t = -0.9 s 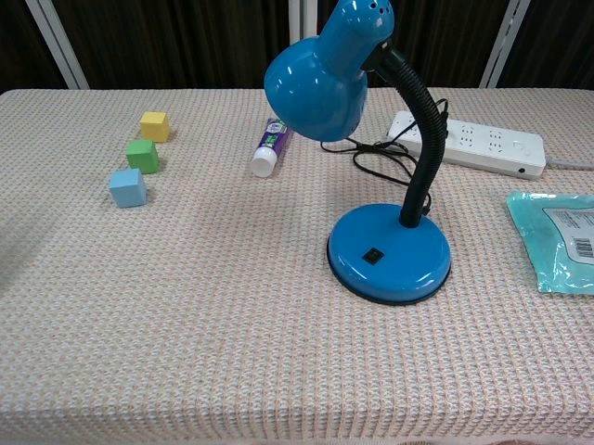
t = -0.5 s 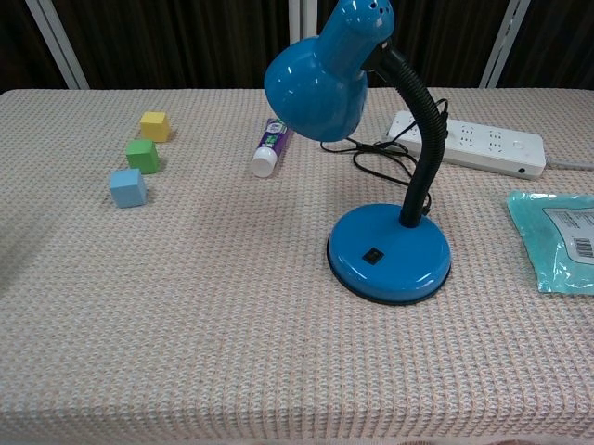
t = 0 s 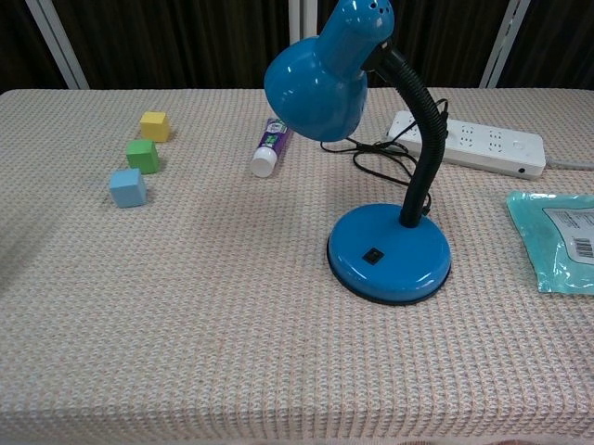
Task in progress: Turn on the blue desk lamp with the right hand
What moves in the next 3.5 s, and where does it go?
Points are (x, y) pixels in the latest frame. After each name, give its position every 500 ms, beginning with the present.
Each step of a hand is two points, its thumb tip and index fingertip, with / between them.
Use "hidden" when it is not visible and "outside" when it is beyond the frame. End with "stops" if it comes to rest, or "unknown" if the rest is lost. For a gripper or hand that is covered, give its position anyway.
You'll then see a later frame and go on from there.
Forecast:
right robot hand: outside (592, 218)/(547, 121) (549, 244)/(444, 139) (500, 304)/(385, 207) (484, 337)/(378, 253) (472, 333)/(374, 254) (466, 340)/(369, 258) (466, 338)/(369, 257)

